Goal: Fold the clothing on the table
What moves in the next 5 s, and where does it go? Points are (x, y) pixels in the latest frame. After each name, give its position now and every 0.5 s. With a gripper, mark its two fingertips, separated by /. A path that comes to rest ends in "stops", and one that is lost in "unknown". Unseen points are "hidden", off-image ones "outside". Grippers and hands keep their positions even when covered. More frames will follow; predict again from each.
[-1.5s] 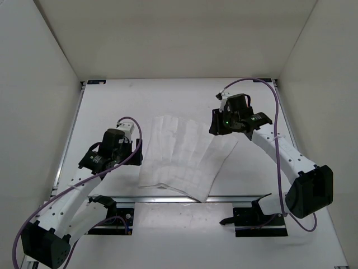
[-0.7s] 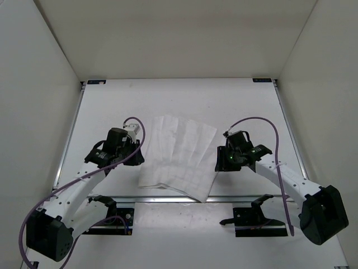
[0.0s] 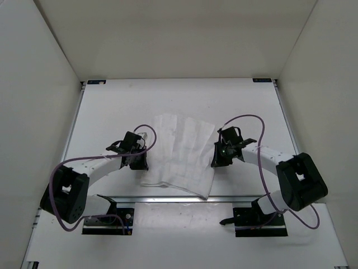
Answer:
white pleated skirt: (181, 155) (180, 143) (179, 132) (181, 123) (185, 114) (183, 119) (181, 127) (179, 135) (181, 149) (184, 158) (184, 145)
left gripper: (146, 170)/(148, 169) (148, 168)/(150, 166) (150, 166)/(152, 164) (147, 140)/(149, 137) (143, 106)/(144, 104) (144, 121)/(146, 119) (146, 144)/(148, 143) (148, 165)/(149, 163) (147, 174)/(149, 171) (148, 166)/(149, 164) (148, 133)/(150, 131)
right gripper: (213, 167)/(211, 166) (211, 162)/(209, 161) (209, 157)/(207, 156) (213, 138)/(211, 137) (218, 114)/(217, 112) (216, 126)/(215, 124) (214, 143)/(212, 141) (212, 161)/(210, 159) (217, 179)/(215, 177) (221, 173)/(219, 171) (217, 134)/(215, 132)

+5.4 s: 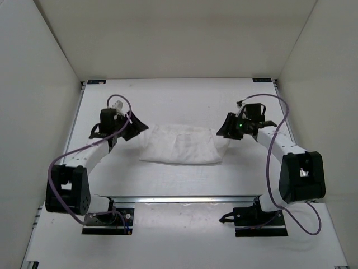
white pleated skirt: (184, 145) (184, 145) (184, 145) (184, 145) (185, 143) (186, 137) (187, 132) (187, 131) (186, 131) (184, 132) (180, 133)
left gripper: (140, 133)/(149, 128) (149, 139)/(154, 135) (153, 136)/(156, 133) (152, 134)/(154, 131) (148, 133)/(152, 130) (145, 131)/(151, 127) (142, 129)/(149, 125) (144, 138)/(151, 133) (145, 146)/(151, 141) (151, 145)/(153, 144) (161, 152)/(162, 150)
right gripper: (224, 137)/(216, 134) (214, 136)/(208, 134) (211, 135)/(207, 133) (213, 135)/(210, 133) (218, 134)/(214, 132) (222, 131)/(216, 128) (227, 128)/(218, 124) (223, 141)/(215, 135) (219, 153)/(213, 145) (211, 144)/(208, 139) (194, 126)/(191, 124)

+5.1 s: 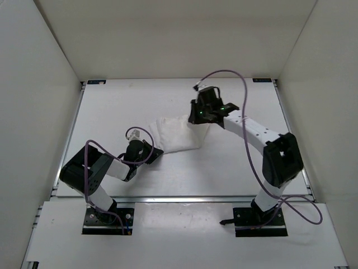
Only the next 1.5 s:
right gripper: (191, 123)/(188, 121) (168, 142)/(165, 140) (164, 142)/(161, 141) (169, 138)/(164, 138)

